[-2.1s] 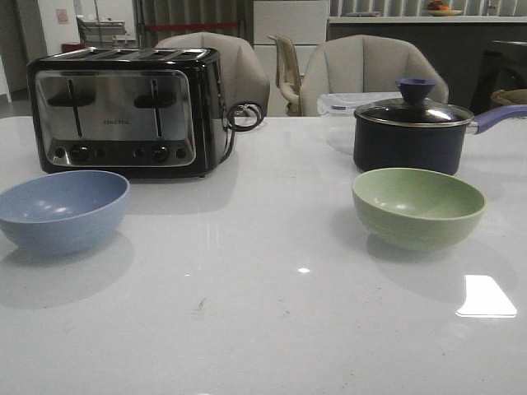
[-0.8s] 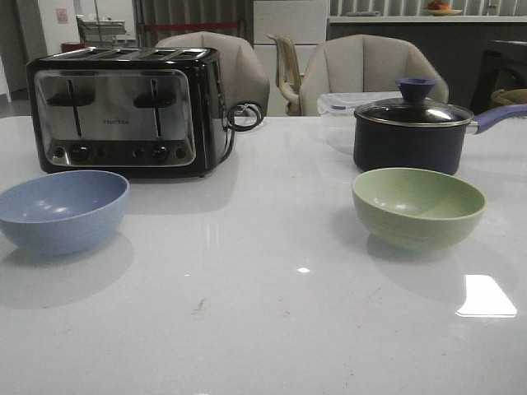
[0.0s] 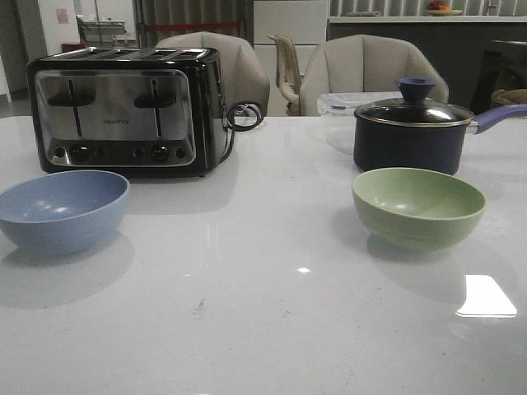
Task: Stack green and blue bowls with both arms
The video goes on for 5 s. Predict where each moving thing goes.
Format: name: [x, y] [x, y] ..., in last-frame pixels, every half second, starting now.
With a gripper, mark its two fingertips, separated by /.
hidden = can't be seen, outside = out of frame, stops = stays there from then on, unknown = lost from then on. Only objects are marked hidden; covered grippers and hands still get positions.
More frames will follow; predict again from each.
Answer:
green bowl: [419, 209] [419, 209] [419, 209] [419, 209] [419, 209] [392, 191] [283, 129] [245, 232] [255, 245] stops
robot's right gripper: outside outside outside [481, 141]/outside [453, 208]/[485, 211] [454, 193]/[470, 194] [319, 120]/[335, 120] [287, 223]/[302, 221] [286, 222]/[317, 215] [312, 65]/[352, 64] [490, 34]/outside

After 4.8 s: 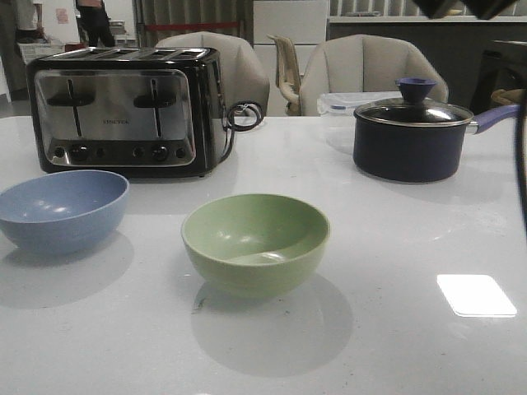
blue bowl: [63, 211] [63, 211] [63, 211] [63, 211] [63, 211] [65, 211] [79, 131] [180, 148] [250, 192] [254, 220] [254, 221]
robot's left gripper: outside outside outside outside/[35, 164] [11, 217]/[50, 220] [16, 218]/[28, 220] [16, 128]/[27, 129] [156, 130]/[167, 131] [213, 180]/[223, 181] [203, 203]/[233, 207] [172, 85]/[214, 85]
robot's right gripper: [416, 18]/[462, 19] outside outside stops

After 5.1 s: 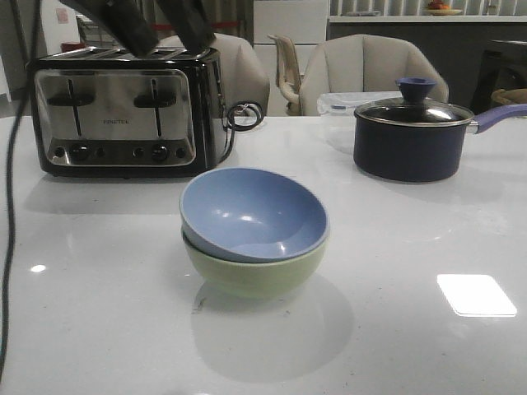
robot's left gripper: [154, 62]/[198, 60] outside/[6, 57] outside outside outside outside stops

